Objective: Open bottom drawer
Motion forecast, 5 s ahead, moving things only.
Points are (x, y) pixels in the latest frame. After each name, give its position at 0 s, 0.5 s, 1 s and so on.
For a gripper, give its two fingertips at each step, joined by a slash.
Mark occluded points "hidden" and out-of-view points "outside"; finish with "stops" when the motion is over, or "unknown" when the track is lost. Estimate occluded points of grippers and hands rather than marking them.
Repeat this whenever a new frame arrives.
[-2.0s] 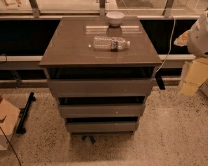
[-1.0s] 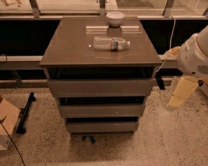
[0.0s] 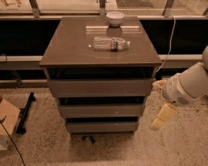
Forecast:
robot gripper with yellow fingers: (153, 84)/(153, 128) (150, 96)/(148, 134) (150, 103)/(147, 137) (150, 103)/(146, 137) (148, 106)/(142, 138) (145, 108)/(136, 138) (141, 109)/(130, 137) (140, 110)/(130, 136) (139, 110)/(129, 134) (137, 114)/(126, 136) (135, 118)/(123, 137)

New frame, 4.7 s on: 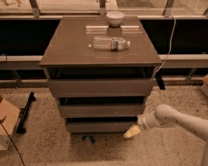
robot gripper with yellow fingers: (137, 116)/(125, 136) (134, 119)/(122, 138) (132, 121)/(121, 138) (131, 121)/(119, 136) (129, 120)/(118, 133) (126, 119)/(116, 131) (125, 119)/(116, 130) (120, 122)/(116, 128) (117, 125)/(115, 130) (119, 124)/(114, 133) (124, 122)/(114, 134)

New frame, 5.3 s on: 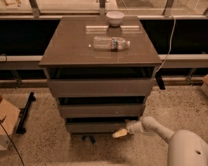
grey bottom drawer: (102, 126) (102, 126) (102, 126) (102, 127) (102, 129) (102, 131) (102, 131) (102, 131) (102, 131) (102, 131) (102, 133)
robot gripper with yellow fingers: (125, 120)/(113, 136) (125, 119)/(113, 135) (125, 118)/(113, 134) (124, 121)/(115, 132) (122, 126)/(119, 131) (124, 128)/(119, 134) (129, 126)/(119, 138) (130, 126)/(118, 142) (129, 127)/(119, 146) (127, 129)/(119, 146) (125, 134)/(121, 145)

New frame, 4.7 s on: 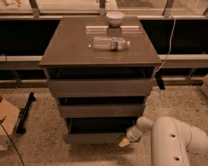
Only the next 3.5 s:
grey bottom drawer: (102, 132) (102, 134) (102, 138) (102, 141) stops
robot gripper with yellow fingers: (127, 130)/(120, 145) (124, 136)/(121, 145) (123, 141)/(120, 150) (123, 144)/(119, 157) (124, 143)/(119, 157) (124, 145)/(120, 162) (124, 148)/(121, 165) (124, 149)/(121, 165)

